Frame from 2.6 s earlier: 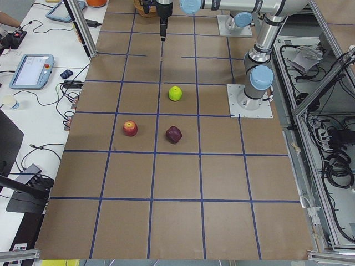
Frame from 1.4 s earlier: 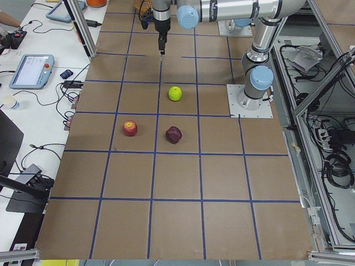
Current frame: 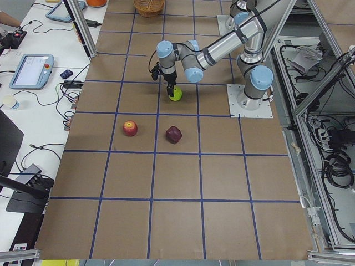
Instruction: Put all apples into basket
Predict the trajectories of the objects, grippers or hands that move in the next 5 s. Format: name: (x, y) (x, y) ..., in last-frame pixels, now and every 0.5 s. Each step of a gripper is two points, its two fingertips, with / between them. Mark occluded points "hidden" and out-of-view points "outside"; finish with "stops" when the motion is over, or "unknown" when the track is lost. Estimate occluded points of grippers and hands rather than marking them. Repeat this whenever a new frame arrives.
green apple: (175, 94) (175, 94) (167, 76) (163, 63) (164, 58) (164, 53) stops
robot's left gripper: (173, 99)/(174, 88) (173, 99)/(175, 89) (165, 83)/(164, 74) (164, 60)/(162, 52) (165, 58)/(162, 49) (159, 53)/(157, 43) (156, 64)/(156, 53) (160, 88)/(163, 76) (164, 116)/(172, 103) (170, 134)/(180, 122) (171, 138)/(181, 128)
robot's right gripper: outside outside outside outside outside outside (163, 11)/(166, 4) (163, 33)/(165, 25) (161, 49)/(164, 42) (162, 55)/(165, 47) (163, 58)/(166, 50)

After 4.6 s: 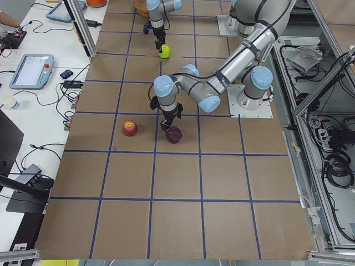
green apple: (164, 52) (164, 52) (159, 34) hidden hidden hidden hidden hidden hidden hidden hidden
dark purple-red apple: (174, 135) (174, 135) (172, 130) (167, 102) (163, 73) (164, 61) (164, 53) stops
robot's left gripper: (171, 136)/(181, 124) (170, 139)/(180, 129) (169, 138)/(177, 129) (164, 111)/(169, 101) (162, 76)/(165, 68) (165, 59)/(164, 52) (165, 59)/(164, 51) (165, 56)/(164, 46) (157, 53)/(156, 42) (144, 70)/(146, 59) (137, 98)/(140, 85)
robot's right gripper: (162, 57)/(165, 49) (163, 57)/(166, 50) (159, 44)/(161, 37) (149, 14)/(152, 8) outside outside outside outside outside (150, 17)/(150, 10) (158, 41)/(159, 33)

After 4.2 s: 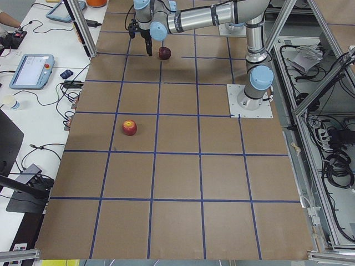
dark purple-red apple: (164, 53) (164, 53) (164, 53) (164, 53) (164, 52) (163, 52) (160, 42) (148, 9) hidden hidden hidden
red-yellow apple: (130, 128) (130, 128) (129, 128) (129, 128) (129, 128) (129, 129) (131, 125) (136, 112) (144, 85) (156, 59) (161, 53)
robot's left gripper: (151, 56)/(151, 45) (141, 83)/(143, 71) (132, 109)/(137, 96) (120, 121)/(127, 109) (121, 129)/(128, 116) (125, 136)/(131, 124) (126, 135)/(131, 124) (133, 121)/(137, 111) (144, 89)/(145, 79) (158, 63)/(157, 55) (164, 57)/(163, 50)
robot's right gripper: (149, 3)/outside (153, 28)/(153, 20) (162, 47)/(162, 39) (165, 52)/(166, 44) (164, 56)/(165, 48) (163, 59)/(164, 51) (156, 47)/(157, 41) (146, 15)/(148, 9) (147, 2)/outside (148, 4)/outside (151, 5)/outside

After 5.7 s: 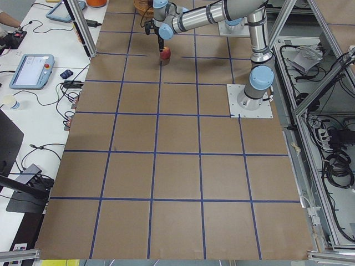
red-yellow apple: (165, 53) (165, 53) (165, 53) (165, 53) (165, 52) (164, 52) (163, 51) (160, 46) (149, 27) hidden hidden
robot's left gripper: (161, 53)/(160, 44) (165, 46)/(165, 35) (170, 43)/(170, 32) (171, 40)/(170, 29) stops
robot's right gripper: outside (149, 2)/outside (152, 23)/(154, 15) (157, 41)/(159, 33) (160, 51)/(162, 43) (163, 56)/(165, 48) (165, 59)/(167, 51) (161, 54)/(164, 48) (145, 26)/(149, 21) (146, 7)/(148, 1) (148, 6)/(149, 0)

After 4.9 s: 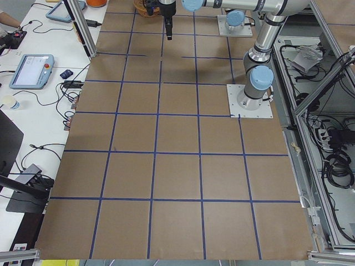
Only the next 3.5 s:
robot's right gripper: (148, 5)/outside (150, 10)/(151, 4) (151, 9)/(152, 3) outside outside outside outside outside

